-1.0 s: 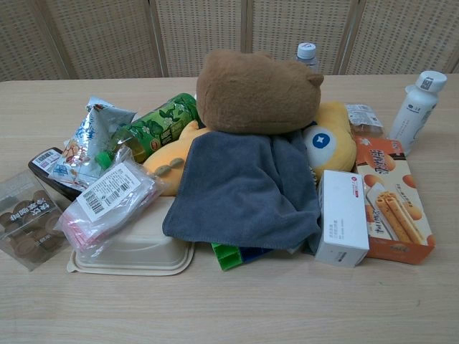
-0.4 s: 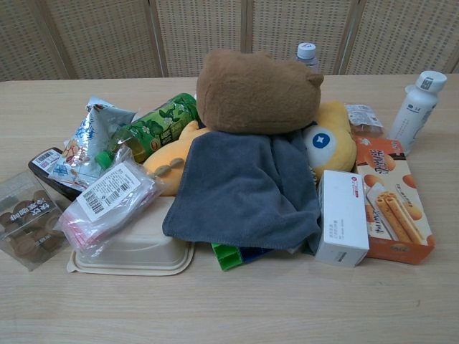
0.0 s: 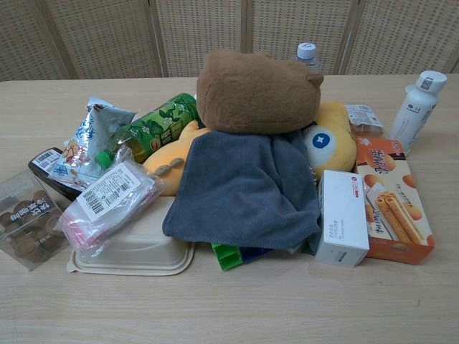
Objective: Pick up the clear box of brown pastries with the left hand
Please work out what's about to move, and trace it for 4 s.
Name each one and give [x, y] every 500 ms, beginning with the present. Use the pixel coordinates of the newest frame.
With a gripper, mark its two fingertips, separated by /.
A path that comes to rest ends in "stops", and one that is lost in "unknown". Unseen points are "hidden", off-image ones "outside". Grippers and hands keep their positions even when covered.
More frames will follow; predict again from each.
clear box of brown pastries: [28, 219] [28, 219] [28, 219] [28, 219] [27, 219] [25, 217] [19, 164] [9, 55] [9, 8]
light blue snack bag: [90, 145] [90, 145] [90, 145] [90, 145] [87, 147] [79, 150] [79, 141] stops
green tea bottle: [152, 130] [152, 130] [152, 130] [152, 130] [151, 130] [150, 129] [146, 126] stops
left gripper: outside outside outside [47, 174]/[0, 224] [51, 178]/[1, 235] [55, 192]/[5, 240] [39, 150]/[16, 199] [20, 45]/[6, 88] outside

